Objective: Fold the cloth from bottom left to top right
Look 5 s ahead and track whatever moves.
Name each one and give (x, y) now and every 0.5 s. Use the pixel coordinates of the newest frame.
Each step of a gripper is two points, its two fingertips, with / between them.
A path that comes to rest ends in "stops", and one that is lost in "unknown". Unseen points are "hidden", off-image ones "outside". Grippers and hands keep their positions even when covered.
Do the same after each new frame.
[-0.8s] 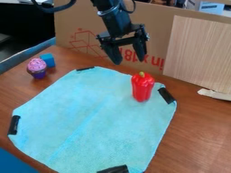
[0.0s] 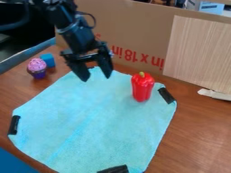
turquoise cloth with black taped corners: (95, 121) (95, 121) (95, 121) (95, 121) (95, 120) (100, 120) (113, 117) (123, 110) (132, 107) (134, 109) (134, 110)
black robot gripper: (85, 81)/(108, 78) (36, 94)/(63, 97) (3, 116)/(30, 115) (1, 122)/(20, 124) (8, 124)/(19, 126) (34, 115)/(38, 114) (76, 88)/(80, 87) (119, 67)/(123, 65) (141, 66)/(145, 64) (147, 75)/(153, 70) (142, 82)/(162, 69)

